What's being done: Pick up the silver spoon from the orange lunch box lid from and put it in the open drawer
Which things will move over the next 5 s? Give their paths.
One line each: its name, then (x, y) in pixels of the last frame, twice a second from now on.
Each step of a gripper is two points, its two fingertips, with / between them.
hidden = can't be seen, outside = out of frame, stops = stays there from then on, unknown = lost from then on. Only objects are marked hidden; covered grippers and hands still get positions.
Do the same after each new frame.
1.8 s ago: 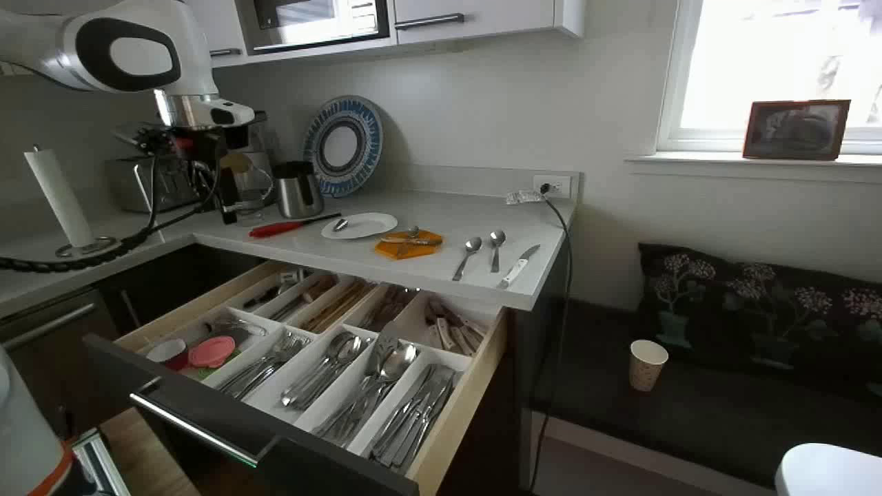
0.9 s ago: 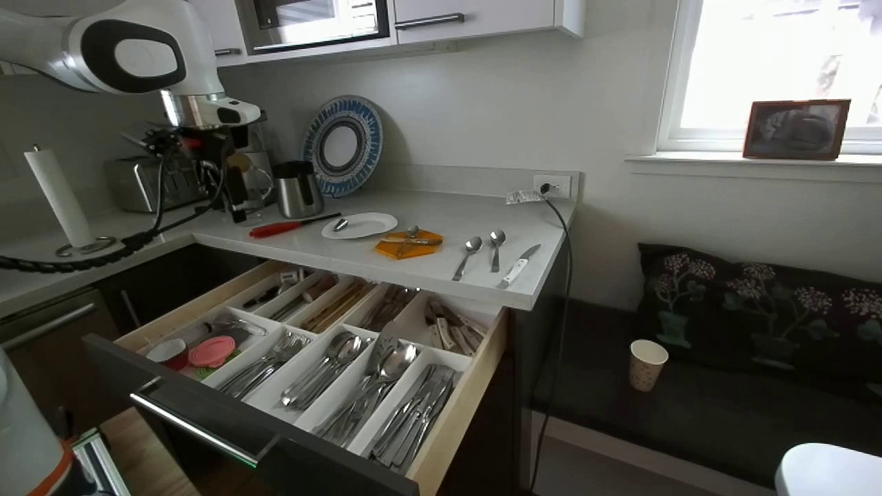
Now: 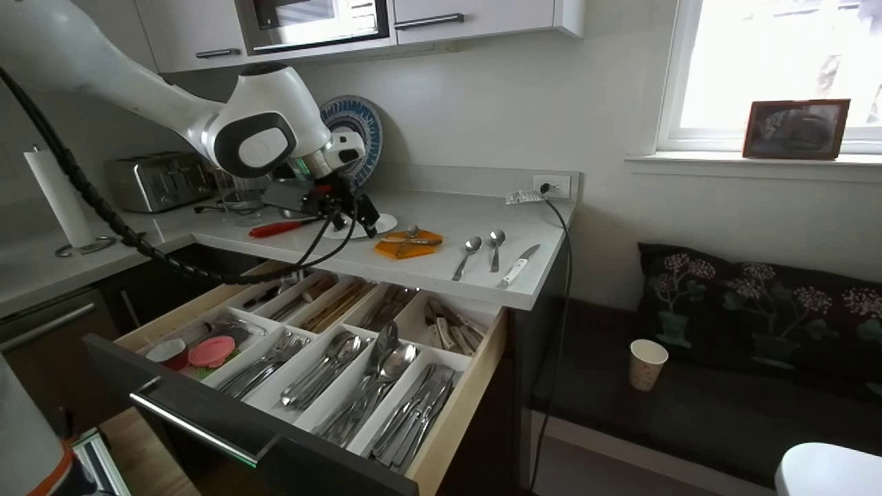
silver spoon: (407, 238) (407, 238) (407, 238) (407, 238) (407, 238) (407, 238) (407, 238) (407, 239) (407, 239) (402, 236) (385, 231)
gripper: (373, 235)/(343, 228) (373, 231)/(343, 225) (383, 236)/(352, 231) (409, 247)/(376, 247) (413, 249)/(388, 249) (413, 249)/(394, 249) (410, 248)/(394, 248) (407, 250)/(399, 250) (406, 250)/(401, 250) (399, 236)/(394, 236) (372, 226)/(367, 225)

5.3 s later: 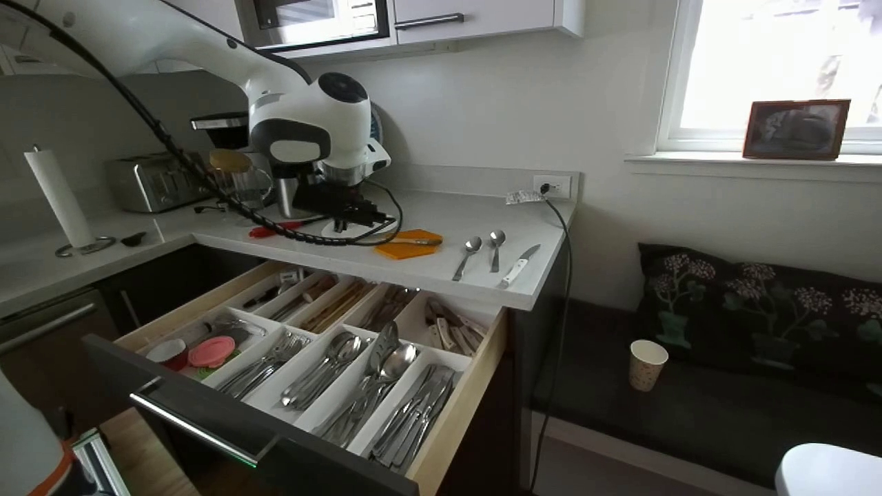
silver spoon: (373, 230) (357, 263) (341, 296) (341, 309) (344, 319) (346, 328) (349, 331) (352, 334) (353, 337) (353, 340) (348, 345)
gripper: (346, 228)/(340, 227) (304, 259)/(298, 257) (303, 302)/(296, 300) (329, 315)/(322, 313) (347, 321)/(341, 319) (361, 315)/(356, 313) (362, 315)/(357, 313) (373, 318)/(368, 316) (379, 315)/(374, 313) (379, 316)/(375, 315) (385, 322)/(377, 320)

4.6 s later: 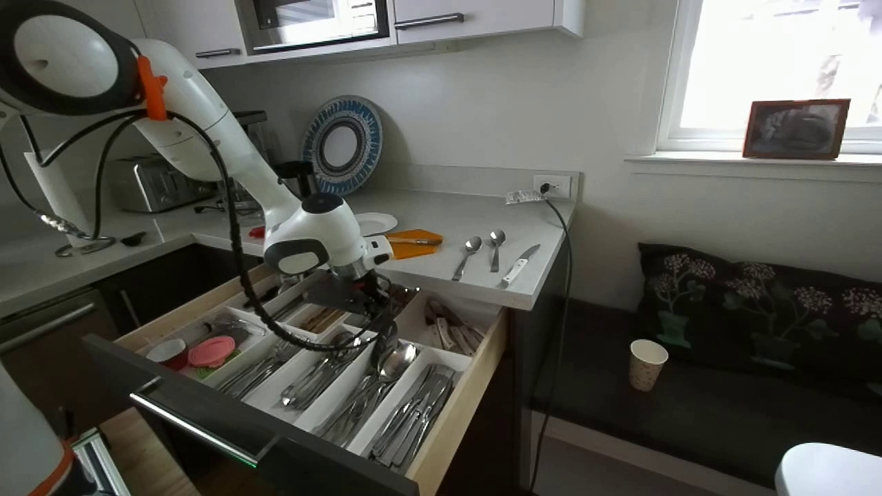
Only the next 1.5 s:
silver spoon: (353, 340) (347, 346) (341, 352) (336, 357)
gripper: (380, 315)/(376, 314) (386, 323)/(375, 320) (394, 314)/(369, 310) (392, 307)/(362, 301)

